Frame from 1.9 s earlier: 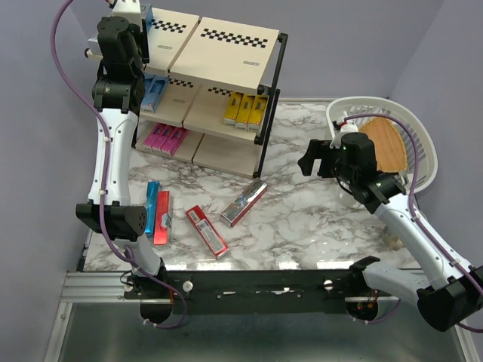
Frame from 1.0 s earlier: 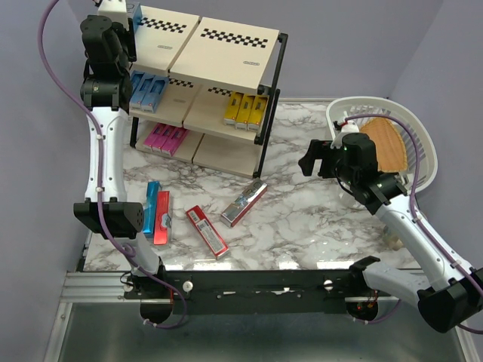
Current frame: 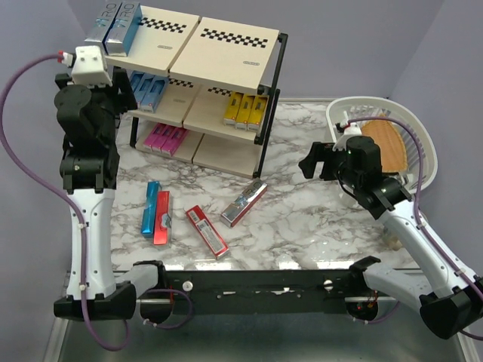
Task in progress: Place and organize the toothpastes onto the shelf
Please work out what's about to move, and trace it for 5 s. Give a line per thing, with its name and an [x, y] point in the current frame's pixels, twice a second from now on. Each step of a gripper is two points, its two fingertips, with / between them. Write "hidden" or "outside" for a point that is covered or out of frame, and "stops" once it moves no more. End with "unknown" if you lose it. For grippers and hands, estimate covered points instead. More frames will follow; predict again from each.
shiny blue toothpaste box: [151, 209] [151, 209] [151, 209] [151, 209] [151, 207] [161, 197] [193, 181] [251, 189] [302, 202] [303, 203] [305, 221]
robot's left gripper: [91, 83]/[125, 80] [127, 169]/[154, 163] [138, 187]/[163, 182] [145, 194]/[164, 191] [148, 193]/[158, 191] [152, 169]/[163, 169] [194, 154]/[205, 161] [256, 161]/[263, 176] [279, 169]/[285, 186] [246, 179]/[266, 196] [226, 193]/[249, 205]
robot's right gripper: [301, 163]/[325, 161] [296, 168]/[320, 167] [295, 171]/[318, 169] [294, 171]/[317, 169] [294, 170]/[316, 168] [292, 172]/[314, 169] [284, 174]/[304, 171] [276, 161]/[296, 160] [281, 172]/[301, 180] [290, 186]/[313, 186] [292, 204]/[315, 206]

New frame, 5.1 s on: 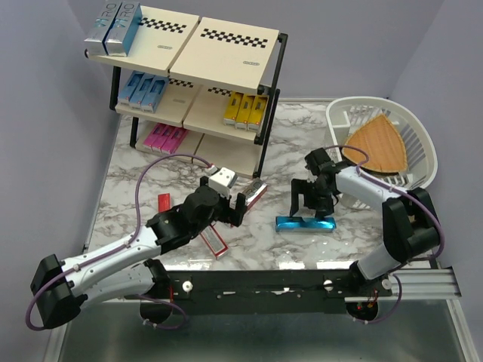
shiny blue toothpaste box: [306, 225] [304, 235] [304, 235] [303, 233] [301, 228] [299, 223] [298, 222] [290, 221] [281, 217] stops
robot's left gripper: [224, 195]/[247, 207] [211, 188]/[235, 201] [183, 176]/[210, 183] [176, 175]/[203, 181] [180, 176]/[207, 183] [195, 178]/[220, 188] [234, 200]/[254, 215] [233, 198]/[255, 212] [228, 208]/[250, 219] [246, 228]/[263, 243] [259, 236]/[273, 253]
robot's right gripper: [290, 215]/[314, 218] [280, 214]/[302, 209] [283, 239]/[294, 216] [285, 240]/[292, 220] [277, 219]/[290, 212] [284, 204]/[303, 207] [280, 196]/[305, 203] [282, 236]/[305, 242] [252, 202]/[272, 207] [281, 191]/[306, 197] [288, 182]/[312, 187]

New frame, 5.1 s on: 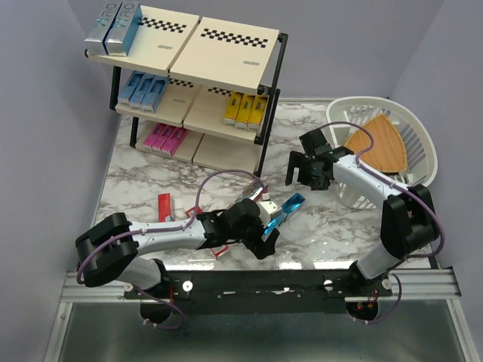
shiny blue toothpaste box: [281, 216] [281, 214] [280, 211] [278, 210] [278, 210] [276, 210] [274, 200] [269, 154] [264, 109] [223, 72] [178, 42]
robot's left gripper: [261, 235]/[275, 252] [263, 234]/[276, 253] [259, 228]/[272, 248] [245, 218]/[262, 237] [247, 215]/[264, 233] [254, 216]/[266, 230] [260, 216]/[267, 224] [263, 201]/[270, 208] [250, 134]/[259, 138] [207, 80]/[216, 78] [166, 64]/[175, 57]
robot's right gripper: [287, 184]/[311, 189] [277, 192]/[299, 196] [277, 192]/[299, 196] [277, 191]/[299, 194] [276, 188]/[297, 190] [276, 188]/[297, 189] [282, 180]/[304, 180] [299, 150]/[324, 149] [336, 124]/[366, 122] [327, 135]/[355, 132] [319, 142]/[346, 137]

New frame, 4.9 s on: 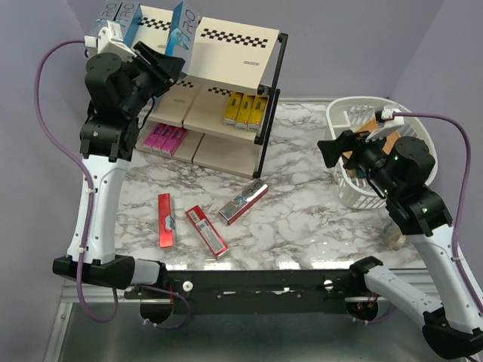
shiny blue toothpaste box: [180, 42] [162, 42] [154, 45] stops
robot's left gripper: [173, 65]/[181, 58] [149, 62]/[156, 52] [142, 65]/[151, 51] [127, 70]/[148, 50] [100, 58]/[134, 51] [115, 58]/[149, 60] [131, 58]/[158, 61] [131, 46]/[148, 47] [122, 40]/[148, 41] [113, 53]/[146, 52] [124, 54]/[153, 53]
robot's right gripper: [320, 141]/[347, 136] [318, 144]/[345, 138] [317, 146]/[344, 140] [315, 147]/[341, 141] [311, 148]/[337, 141] stops

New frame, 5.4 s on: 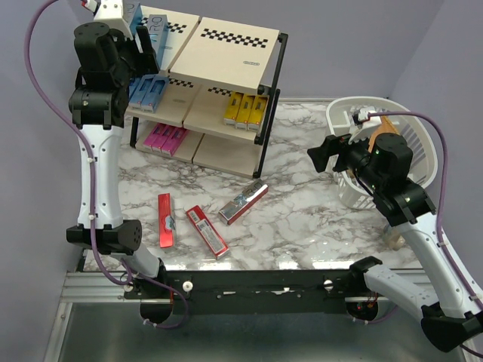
shiny blue toothpaste box: [153, 45] [151, 40] [150, 37] [149, 35] [147, 34] [145, 33] [143, 33] [141, 32] [140, 32] stops
robot's left gripper: [125, 53]/[153, 51] [122, 51]/[148, 50] [118, 45]/[143, 43] [113, 44]/[138, 42] [110, 40]/[136, 36] [128, 25]/[158, 22] [155, 41]/[186, 40] [152, 41]/[183, 41] [151, 38]/[181, 37] [144, 37]/[174, 35] [154, 37]/[185, 36]
robot's right gripper: [309, 149]/[335, 142] [309, 149]/[335, 142] [309, 149]/[335, 142] [309, 149]/[335, 142] [309, 149]/[335, 141] [309, 148]/[336, 141] [310, 148]/[337, 141] [306, 149]/[332, 143] [305, 138]/[331, 133] stops

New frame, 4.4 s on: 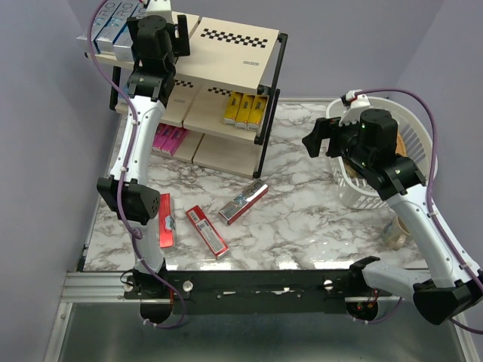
robot's left gripper: [144, 37]/[175, 35] [153, 37]/[184, 36] [124, 49]/[159, 44] [108, 64]/[131, 47] [116, 55]/[132, 34] [118, 53]/[133, 31] [116, 46]/[131, 24] [117, 45]/[132, 24] [107, 55]/[129, 39] [116, 137]/[144, 127] [139, 191]/[164, 181]
robot's right gripper: [304, 139]/[331, 133] [304, 138]/[331, 133] [303, 141]/[329, 136] [307, 146]/[333, 140] [307, 148]/[333, 141] [307, 148]/[333, 141] [306, 148]/[332, 141] [306, 148]/[332, 141] [306, 148]/[332, 141] [297, 158]/[321, 151] [291, 168]/[312, 161]

